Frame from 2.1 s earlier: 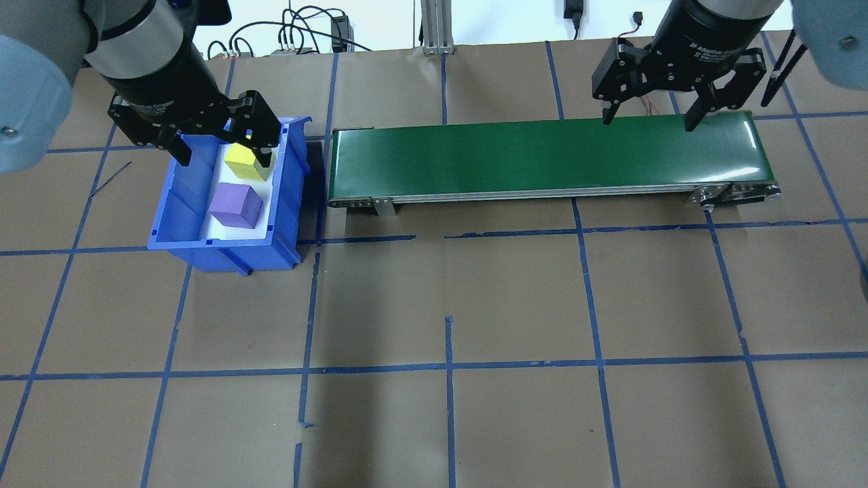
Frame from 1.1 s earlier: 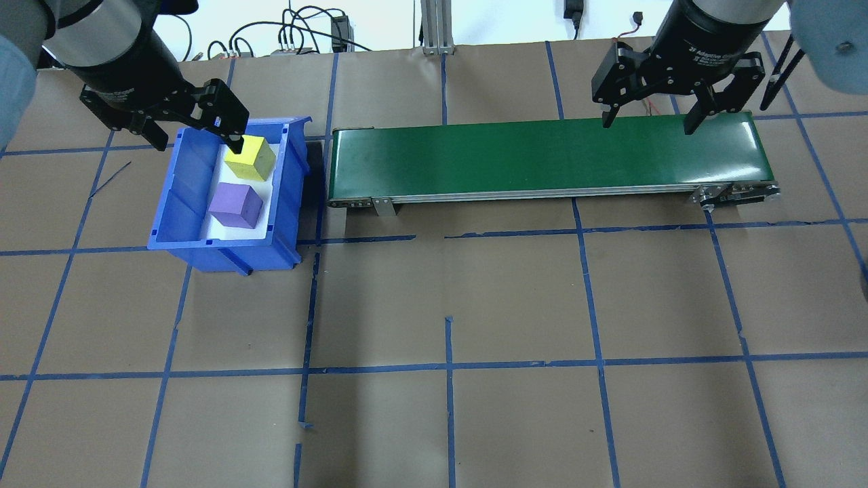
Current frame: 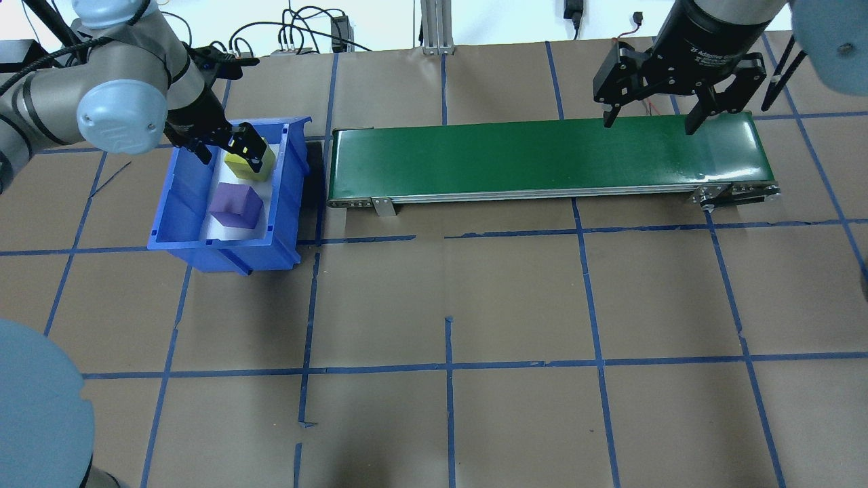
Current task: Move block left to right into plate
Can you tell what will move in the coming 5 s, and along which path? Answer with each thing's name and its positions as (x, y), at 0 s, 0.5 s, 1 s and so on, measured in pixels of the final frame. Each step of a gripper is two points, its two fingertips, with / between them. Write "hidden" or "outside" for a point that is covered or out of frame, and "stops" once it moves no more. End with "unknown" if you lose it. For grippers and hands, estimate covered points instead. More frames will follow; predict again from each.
purple cube: (236, 205) (236, 205) (236, 205) (236, 205) (236, 205) (225, 186) (220, 140) (295, 133) (359, 149) (390, 160) (409, 160)
robot's left gripper: (210, 159)/(257, 166) (217, 170)/(262, 177) (211, 173)/(256, 182) (214, 181)/(257, 189) (235, 202)/(252, 205) (224, 182)/(241, 186) (213, 128)/(233, 131) (283, 123)/(302, 122) (365, 146)/(396, 145) (354, 149)/(402, 149) (304, 113)/(355, 118)
robot's right gripper: (609, 121)/(685, 128) (613, 119)/(688, 127) (613, 119)/(689, 127) (615, 119)/(690, 127) (614, 118)/(689, 126) (615, 118)/(690, 126) (617, 118)/(692, 126) (619, 118)/(695, 125) (620, 118)/(696, 125) (620, 118)/(696, 125) (637, 111)/(712, 122)

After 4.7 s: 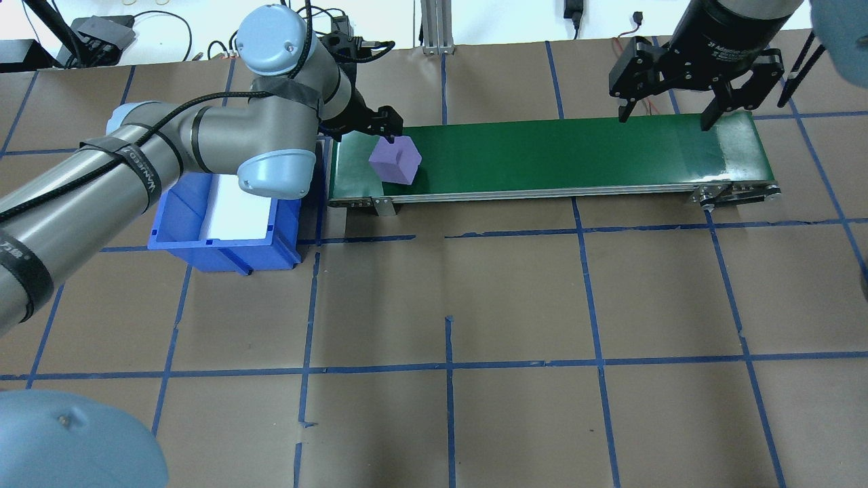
purple cube: (395, 160) (418, 160) (438, 159) (457, 159) (476, 158) (494, 156) (513, 155) (524, 155) (546, 155) (566, 154) (582, 152)
yellow cube: hidden (250, 157) (250, 157) (250, 157) (250, 157) (243, 148) (242, 113) (267, 96) (329, 128) (348, 146) (363, 152)
robot's left gripper: (344, 138)/(392, 139) (267, 104)/(317, 110) (210, 113)/(257, 123) (218, 128)/(261, 139) (236, 142)/(268, 150) (251, 148)/(265, 152) (236, 99)/(253, 105) (293, 81)/(310, 88) (337, 114)/(353, 118) (334, 129)/(375, 141) (331, 128)/(374, 137)
robot's right gripper: (624, 116)/(700, 125) (655, 101)/(728, 116) (714, 100)/(782, 115) (695, 112)/(749, 122) (675, 113)/(724, 123) (659, 114)/(704, 126) (658, 113)/(703, 125) (660, 109)/(706, 121) (658, 107)/(703, 121) (655, 104)/(699, 121) (651, 107)/(695, 123)

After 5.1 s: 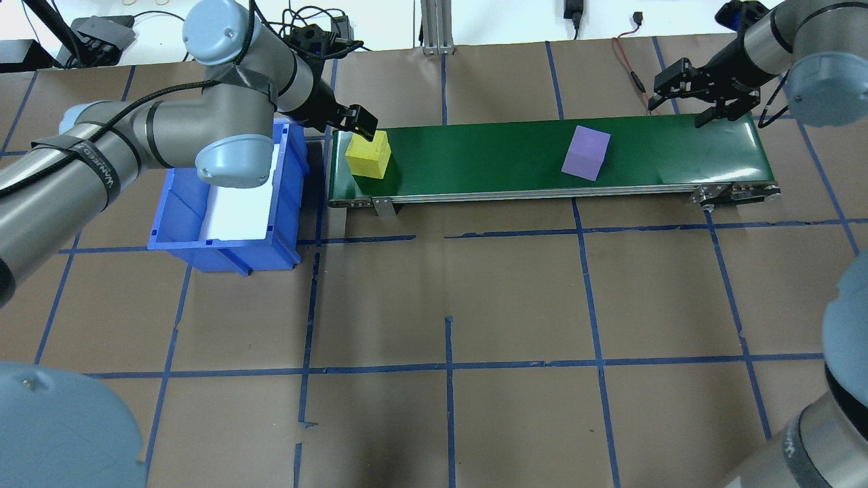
purple cube: (586, 152) (604, 152) (621, 151) (638, 150) (653, 150) (680, 149) (765, 155) hidden hidden hidden hidden
yellow cube: (368, 153) (384, 152) (401, 151) (417, 150) (433, 150) (450, 149) (466, 148) (484, 148) (502, 147) (521, 146) (540, 145)
robot's left gripper: (326, 128)/(370, 136) (269, 144)/(323, 154) (205, 188)/(275, 194) (196, 197)/(270, 200) stops
robot's right gripper: (651, 107)/(695, 123) (649, 107)/(691, 124) (640, 117)/(681, 135) (634, 129)/(674, 147) (634, 136)/(665, 150) (668, 142)/(685, 147) (760, 149)/(779, 151) outside outside outside outside

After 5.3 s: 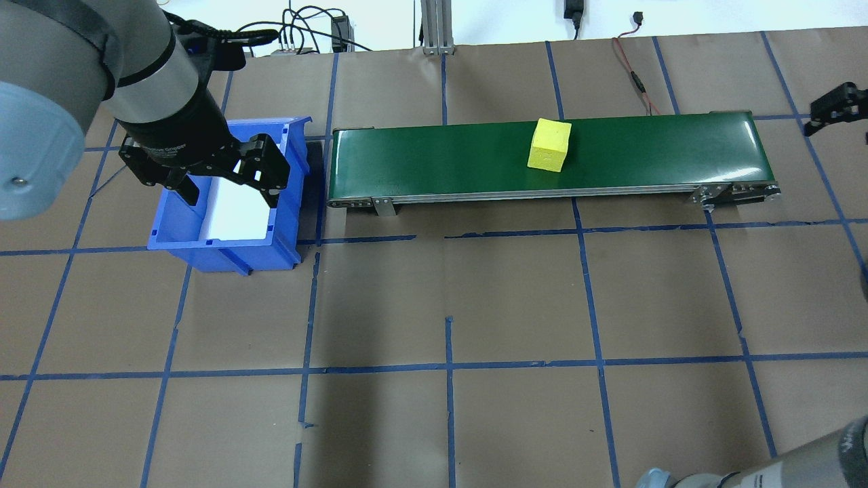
yellow cube: (549, 145) (567, 144) (585, 144) (603, 142) (615, 141) (670, 135) (791, 158) hidden hidden hidden hidden
robot's right gripper: (808, 131)/(865, 140) (693, 100)/(740, 121) (627, 97)/(671, 123) (602, 113)/(644, 138) (603, 131)/(632, 147) (654, 126)/(674, 130) (794, 157)/(817, 158) outside outside outside outside

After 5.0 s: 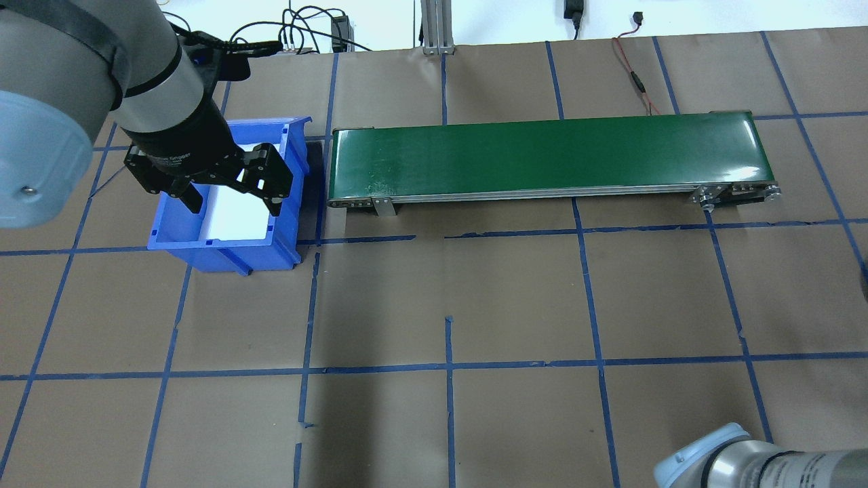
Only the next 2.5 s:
robot's right gripper: outside (864, 248)/outside (696, 157)/(774, 175) (643, 120)/(721, 131) (613, 120)/(688, 129) (597, 127)/(670, 132)

